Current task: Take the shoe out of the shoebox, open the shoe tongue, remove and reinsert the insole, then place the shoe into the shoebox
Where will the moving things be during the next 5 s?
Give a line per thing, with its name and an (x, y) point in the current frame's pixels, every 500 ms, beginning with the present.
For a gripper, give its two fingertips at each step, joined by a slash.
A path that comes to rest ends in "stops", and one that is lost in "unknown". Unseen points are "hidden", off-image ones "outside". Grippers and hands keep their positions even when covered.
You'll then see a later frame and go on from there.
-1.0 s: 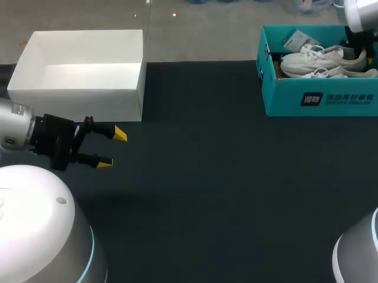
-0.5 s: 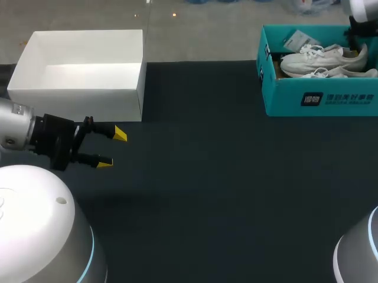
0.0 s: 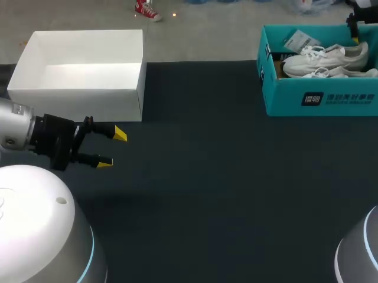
robot's left gripper: (125, 139)/(113, 161) (125, 139)/(113, 161) (125, 139)/(113, 161) (125, 139)/(113, 161) (125, 139)/(113, 161) (125, 139)/(113, 161) (122, 127)/(111, 151) (121, 86)/(117, 118) (116, 74)/(124, 107) (116, 77)/(129, 108) (113, 72)/(130, 100)
robot's right gripper: (362, 42)/outside (359, 36)/outside (359, 37)/outside (359, 42)/outside (359, 53)/outside stops

